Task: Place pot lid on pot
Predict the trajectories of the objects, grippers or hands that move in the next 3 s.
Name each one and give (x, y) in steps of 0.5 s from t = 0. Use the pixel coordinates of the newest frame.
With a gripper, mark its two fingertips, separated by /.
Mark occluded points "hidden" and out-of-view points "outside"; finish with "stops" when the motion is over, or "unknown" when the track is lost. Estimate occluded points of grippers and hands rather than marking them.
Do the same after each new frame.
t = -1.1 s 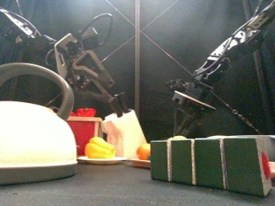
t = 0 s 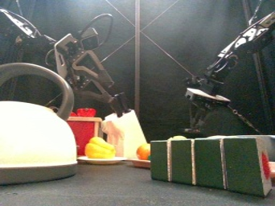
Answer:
robot's right gripper: (189, 123)/(198, 124) (193, 126)/(202, 127) (195, 128)/(204, 129) (195, 129)/(205, 129) stops

